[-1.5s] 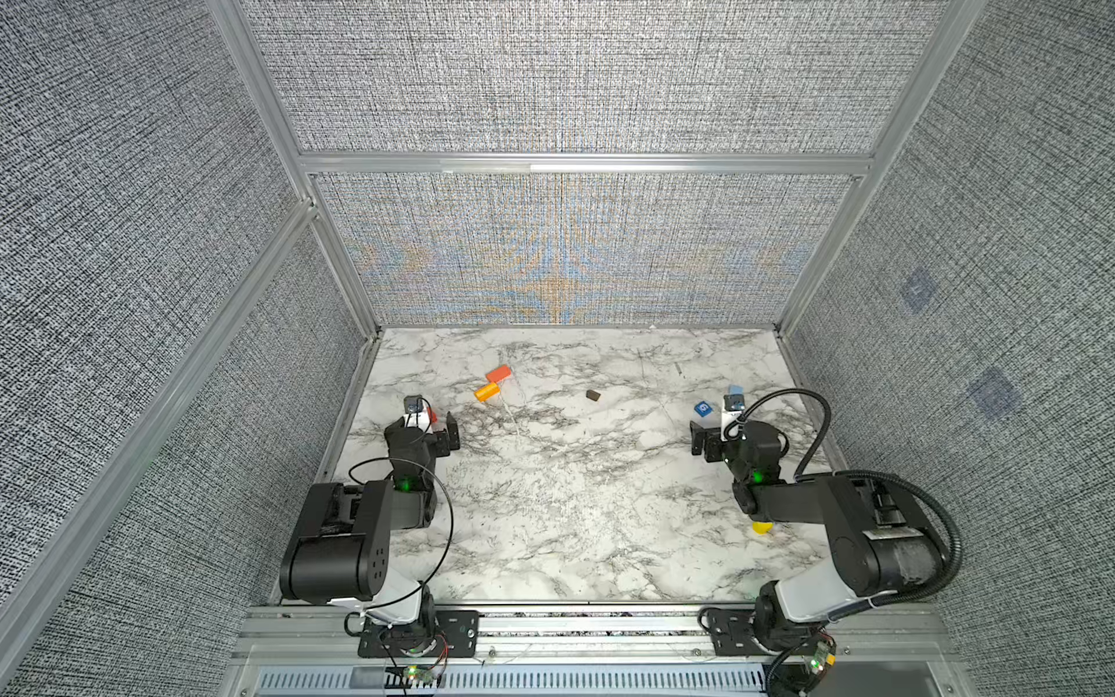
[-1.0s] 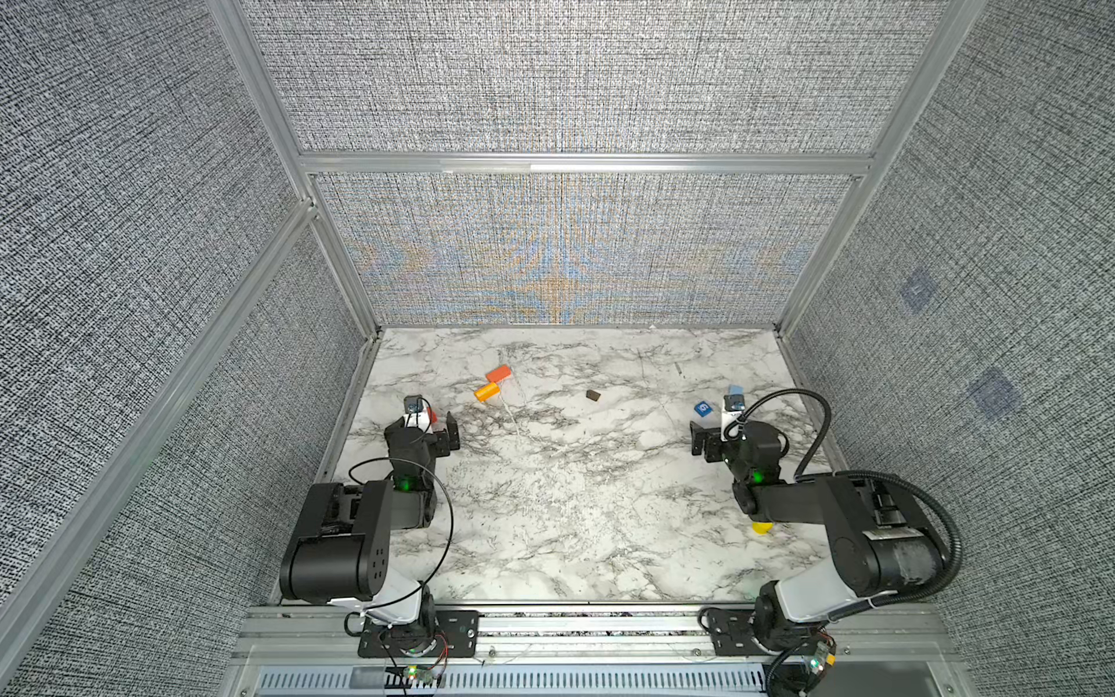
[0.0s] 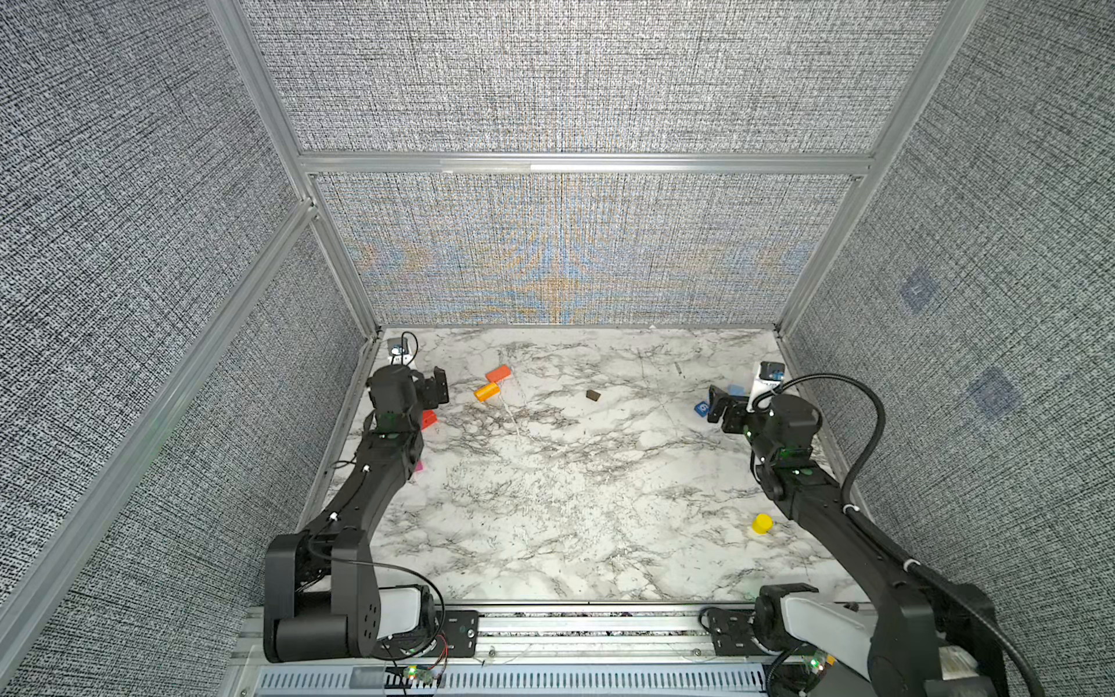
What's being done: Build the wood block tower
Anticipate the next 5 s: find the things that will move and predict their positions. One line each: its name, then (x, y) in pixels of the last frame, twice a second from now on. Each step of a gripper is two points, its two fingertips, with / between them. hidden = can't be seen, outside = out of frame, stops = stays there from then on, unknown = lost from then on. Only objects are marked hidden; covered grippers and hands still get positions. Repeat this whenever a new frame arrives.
robot's left gripper: (389, 375)/(436, 370) (396, 394)/(436, 386) (434, 402)/(470, 396) (472, 394)/(503, 394) (504, 395)/(544, 397) (535, 391)/(573, 390) (534, 401)/(571, 401) (535, 401)/(572, 403) (531, 403)/(569, 404) (529, 403)/(567, 404) (516, 411)/(556, 410)
robot's right gripper: (711, 388)/(755, 391) (653, 376)/(690, 376) (632, 388)/(666, 387) (633, 389)/(666, 389) (683, 390)/(706, 393) (690, 394)/(709, 395) (692, 403)/(714, 401) (692, 409)/(714, 406) (695, 408)/(712, 406) (699, 410)/(708, 409) (681, 413)/(691, 412)

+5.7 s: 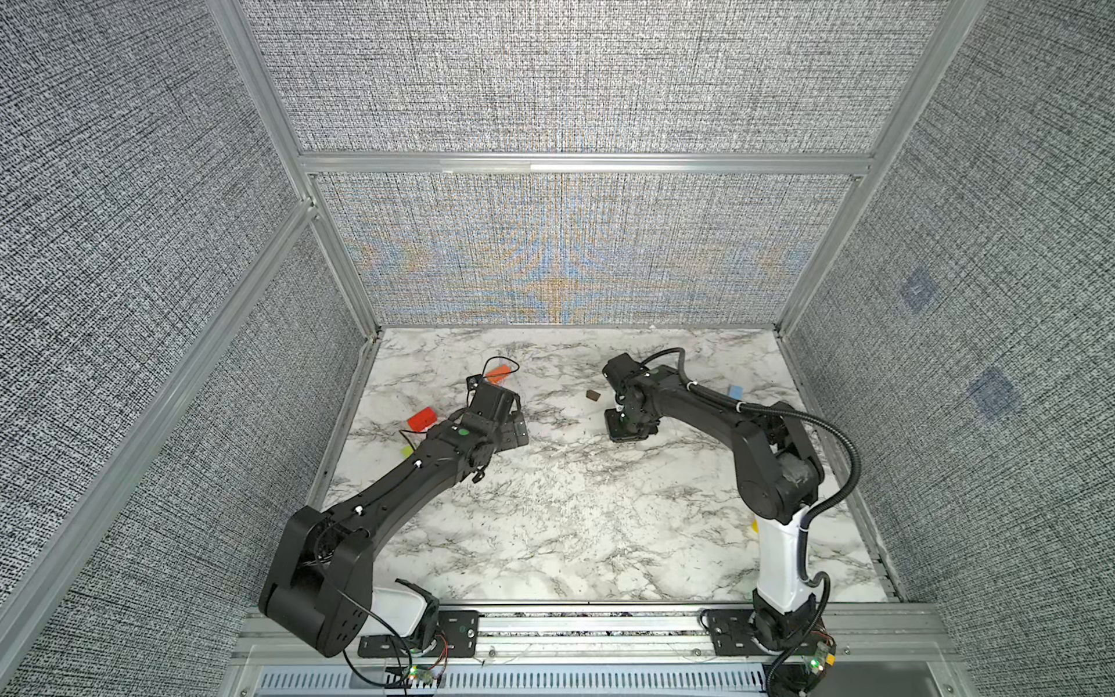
robot's left gripper: (474, 436)/(517, 426) (470, 445)/(514, 435) (473, 447)/(517, 438) (501, 413)/(543, 407) (539, 401)/(579, 399) (535, 409)/(575, 409) (535, 410)/(575, 409) (535, 410)/(575, 409) (534, 410)/(574, 408) (510, 424)/(552, 422) (493, 439)/(536, 435)
robot's right gripper: (616, 438)/(627, 437) (604, 440)/(615, 439) (600, 441)/(623, 438) (649, 421)/(674, 422) (722, 428)/(748, 439) (734, 419)/(759, 435) (737, 424)/(755, 434) (741, 426)/(752, 432) (734, 427)/(745, 431) (678, 415)/(690, 415) (622, 420)/(633, 418)

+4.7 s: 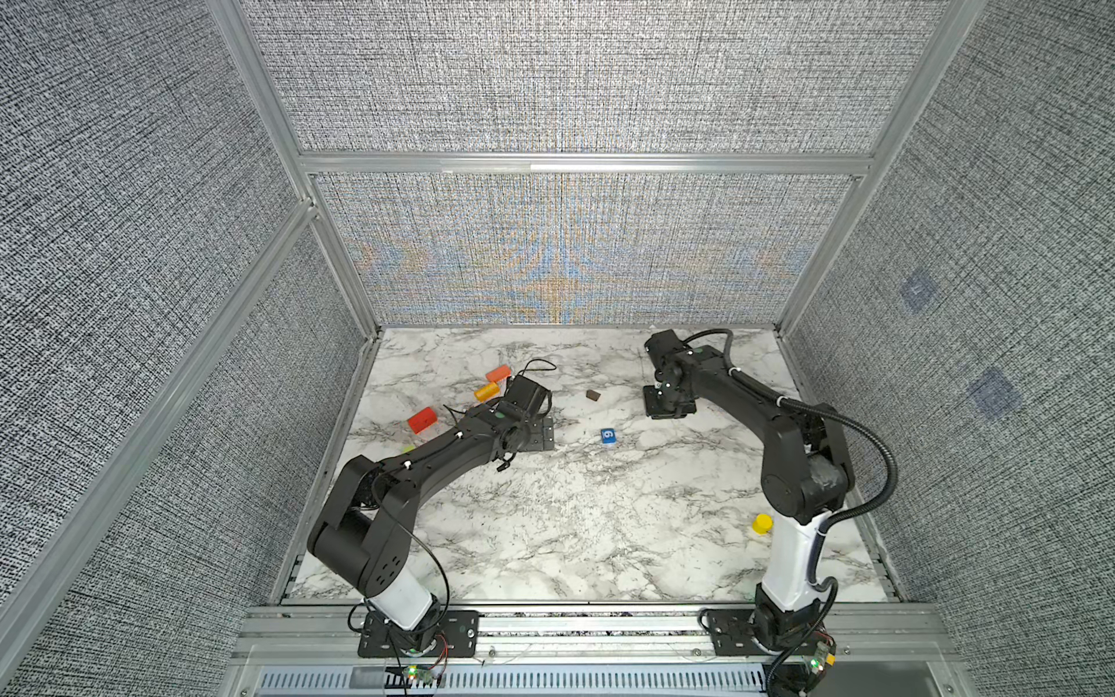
robot's left gripper: (502, 437)/(545, 434) (487, 442)/(530, 436) (481, 446)/(523, 439) (479, 447)/(522, 440) (479, 447)/(522, 439) (481, 448)/(523, 440) (481, 447)/(524, 439) (479, 441)/(522, 433) (443, 460)/(481, 446) (389, 494)/(426, 467) (395, 472)/(427, 452)
robot's right gripper: (654, 414)/(665, 414) (613, 424)/(624, 423) (604, 432)/(615, 430) (605, 434)/(615, 432) (606, 435)/(617, 433) (605, 435)/(616, 433) (604, 436)/(618, 433) (599, 435)/(623, 429) (610, 430)/(634, 426) stops

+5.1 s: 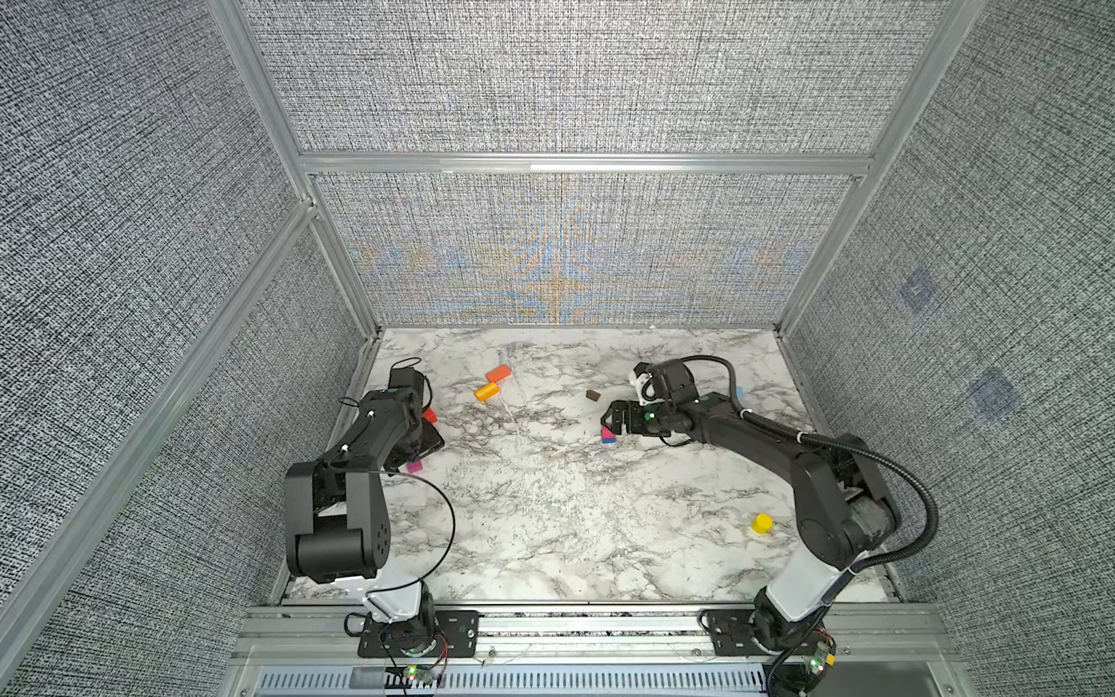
robot's left gripper: (397, 470)/(429, 451) (405, 470)/(427, 458) (406, 475)/(428, 463) (411, 472)/(424, 466) (427, 458)/(440, 452) (489, 415)/(502, 413) (561, 410)/(574, 408) (593, 416)/(606, 413) (599, 424)/(611, 421) (607, 427)/(619, 424) (606, 431)/(619, 428)
robot's right gripper: (602, 421)/(636, 424) (604, 413)/(637, 417) (603, 412)/(634, 416) (606, 412)/(637, 417) (613, 410)/(640, 420) (636, 407)/(663, 422) (652, 408)/(680, 427) stops

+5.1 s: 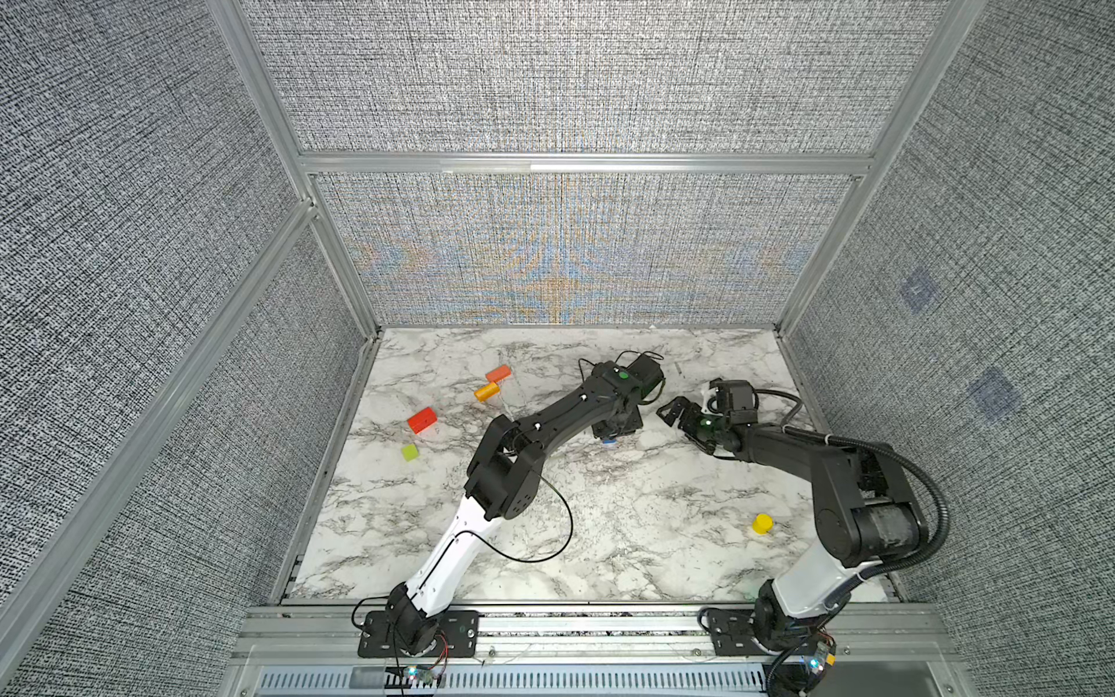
robot's left gripper: (607, 433)/(619, 430) (603, 434)/(615, 432) (604, 434)/(616, 431) (602, 435)/(621, 432) (586, 419)/(617, 414) (494, 421)/(523, 412) (432, 448)/(456, 433) (416, 461)/(436, 447) (397, 465)/(418, 449) (404, 453)/(418, 442) (408, 454)/(419, 447)
robot's right gripper: (658, 411)/(685, 432) (656, 413)/(683, 434) (655, 413)/(681, 434) (655, 413)/(680, 434) (652, 414)/(678, 434) (627, 401)/(659, 412) (589, 367)/(622, 371) (572, 369)/(603, 370) stops

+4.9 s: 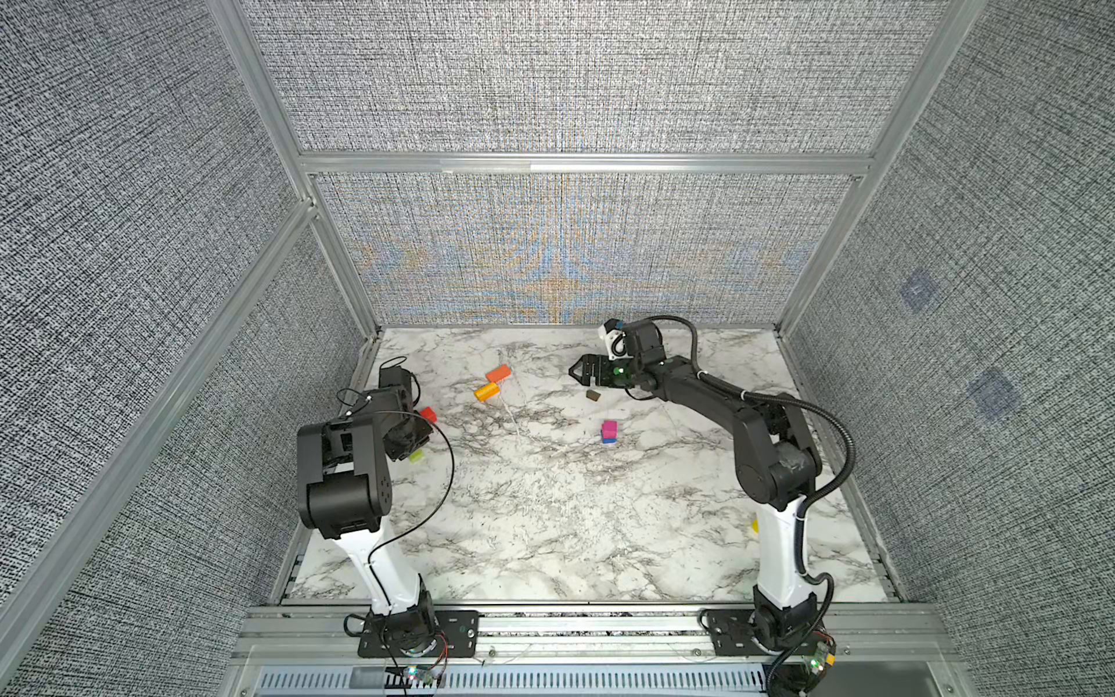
lime green cube: (415, 453) (442, 436) (495, 403) (565, 395) (599, 401) (607, 408) (608, 415) (608, 419) stops
robot's left gripper: (407, 454)/(417, 446) (421, 437)/(432, 430) (486, 396)/(498, 392) (562, 386)/(575, 385) (600, 394)/(612, 394) (605, 404)/(618, 404) (604, 411)/(616, 411) stops
robot's right gripper: (570, 371)/(600, 374) (576, 369)/(605, 372) (616, 365)/(646, 372) (670, 403)/(704, 416) (684, 416)/(719, 431) stops

